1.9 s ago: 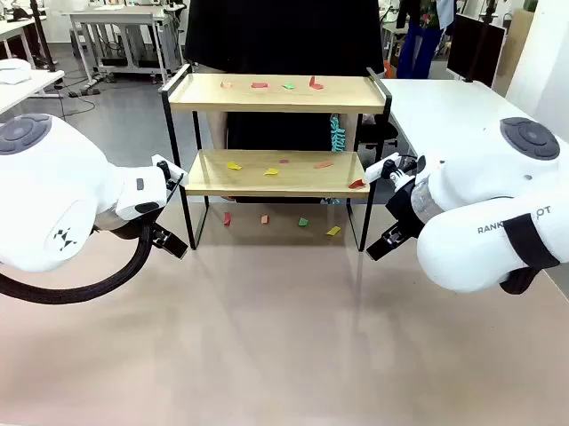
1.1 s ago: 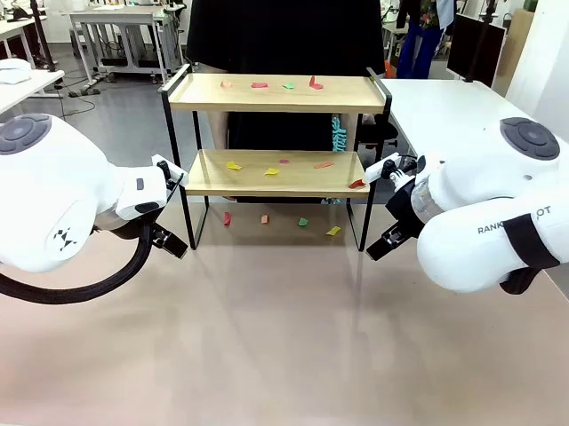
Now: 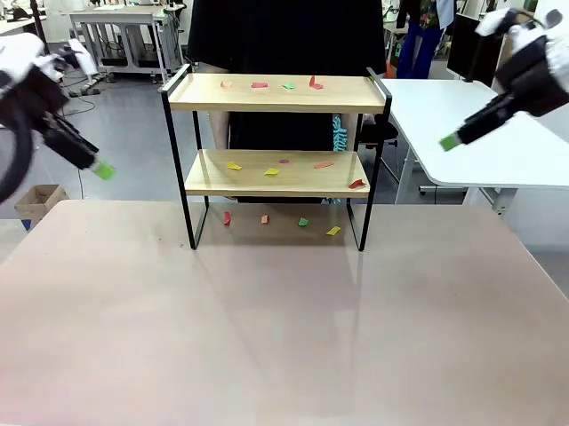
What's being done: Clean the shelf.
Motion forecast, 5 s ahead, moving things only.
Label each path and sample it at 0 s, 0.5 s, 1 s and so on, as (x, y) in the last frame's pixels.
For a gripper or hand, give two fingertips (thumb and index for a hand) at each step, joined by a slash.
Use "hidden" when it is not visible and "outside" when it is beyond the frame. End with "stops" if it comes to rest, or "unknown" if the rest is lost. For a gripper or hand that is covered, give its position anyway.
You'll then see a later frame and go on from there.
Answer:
turquoise microfiber duster: (338, 160) (338, 160) (338, 160) (338, 160) (338, 160) (338, 160) (338, 160) (338, 160) (338, 160) (340, 156) (392, 122)
robot's left gripper: (109, 177)/(97, 156) (76, 182)/(82, 156) (79, 187)/(86, 161) (75, 180)/(80, 155) (62, 172)/(71, 150) (61, 175)/(70, 153) (66, 174)/(70, 148) stops
robot's right gripper: (468, 129)/(445, 147) (498, 145)/(491, 169) (495, 152)/(487, 175) (499, 149)/(492, 171) (510, 153)/(510, 172) (508, 154)/(509, 171) (505, 149)/(504, 166) (506, 146)/(506, 164) stops

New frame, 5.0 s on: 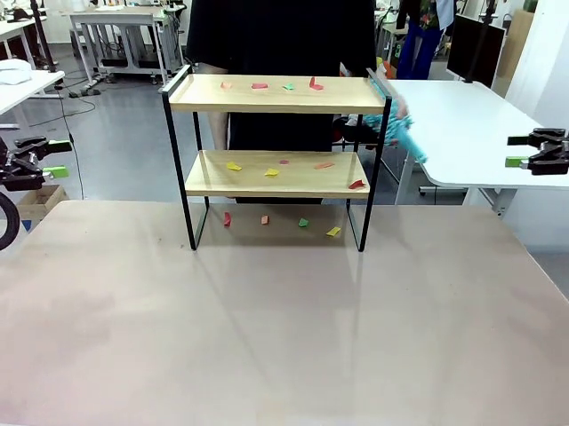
turquoise microfiber duster: (392, 122) (408, 117) (420, 113) (419, 112) (418, 112) (417, 113) stops
human hand on the right: (399, 115)/(392, 143) (415, 110)/(409, 142) (427, 106)/(423, 141) (426, 106)/(422, 140) (425, 106)/(421, 140) stops
robot's right gripper: (507, 144)/(506, 162) (507, 144)/(506, 162) (507, 144)/(506, 162) (514, 138)/(513, 156) (566, 75)/(567, 84) outside/(563, 44) (523, 55)/(501, 53) (542, 46)/(518, 43) (530, 63)/(492, 61) (481, 99)/(440, 97) (461, 120)/(420, 121)

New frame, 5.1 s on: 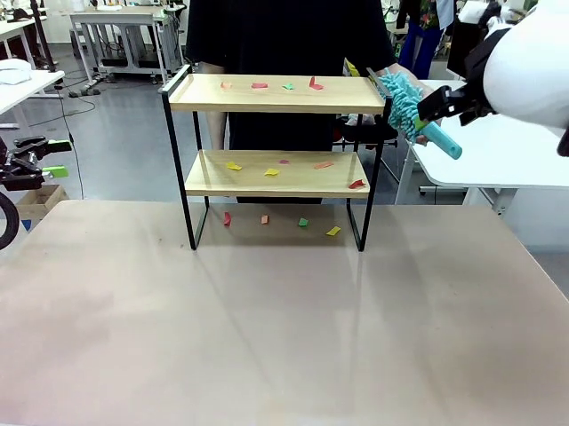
turquoise microfiber duster: (413, 113) (413, 114) (413, 115) (415, 115) (418, 113) (423, 111) (429, 109) (434, 107) (460, 128) (490, 155) (495, 195)
robot's right gripper: (460, 125)/(418, 126) (455, 144)/(414, 146) (447, 150)/(424, 150) (447, 149)/(430, 149) (447, 147)/(441, 147) (450, 150)/(444, 149) (449, 150)/(443, 150) (457, 144)/(451, 145) (532, 120)/(526, 122) outside outside

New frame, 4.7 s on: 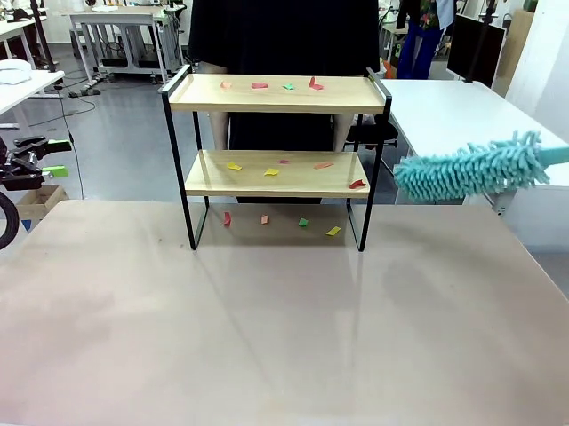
turquoise microfiber duster: (502, 166) (490, 215) (478, 264) (476, 273) (477, 272) (477, 272) (477, 272) (465, 270) (409, 259) (327, 228) (297, 214)
human hand on the right: outside outside outside outside (303, 181)/(304, 197) (286, 195)/(290, 214) (286, 195)/(290, 214) (286, 195)/(290, 214) (286, 195)/(290, 214) outside outside
robot's right gripper: outside outside outside outside outside outside outside outside (513, 230)/(516, 235) (411, 235)/(410, 239) (342, 233)/(337, 236)

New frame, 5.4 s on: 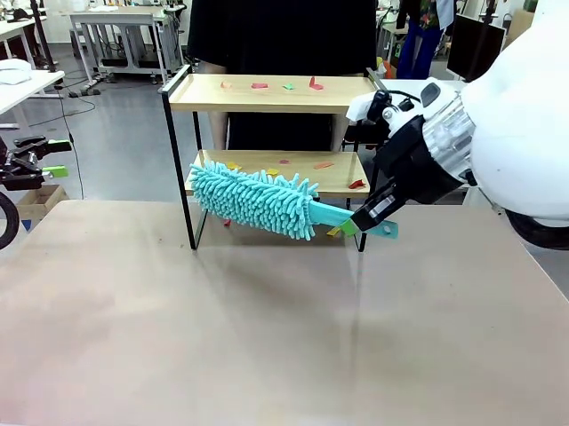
turquoise microfiber duster: (283, 206) (271, 235) (263, 239) (260, 232) (257, 229) (259, 231) (251, 226) (243, 221) (226, 219) (212, 220) (209, 223)
robot's right gripper: (350, 227)/(346, 231) (334, 256)/(330, 259) (313, 265)/(308, 267) (293, 261)/(288, 262) (282, 261)/(276, 261) (283, 264)/(277, 264) (292, 251)/(286, 251) (260, 251)/(254, 250) (231, 254)/(225, 253) (215, 249)/(209, 248) (210, 259)/(204, 258)

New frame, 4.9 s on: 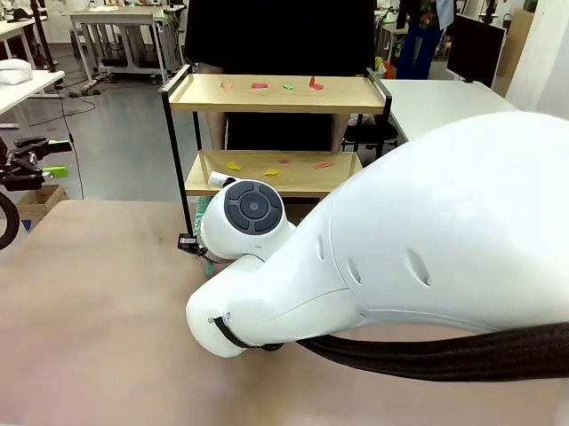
turquoise microfiber duster: (208, 223) (212, 222) (220, 222) (245, 224) (286, 226) (324, 227) (345, 224) (352, 225) (352, 224) (338, 222) (317, 223)
robot's right gripper: (210, 257)/(204, 255) (213, 263)/(207, 261) (214, 263)/(209, 262) (243, 272)/(237, 271) (284, 276)/(279, 274) (321, 278)/(316, 275) (349, 276)/(344, 274) (366, 269)/(359, 268) (362, 270)/(356, 268) (348, 249)/(342, 247) (332, 248)/(326, 246)

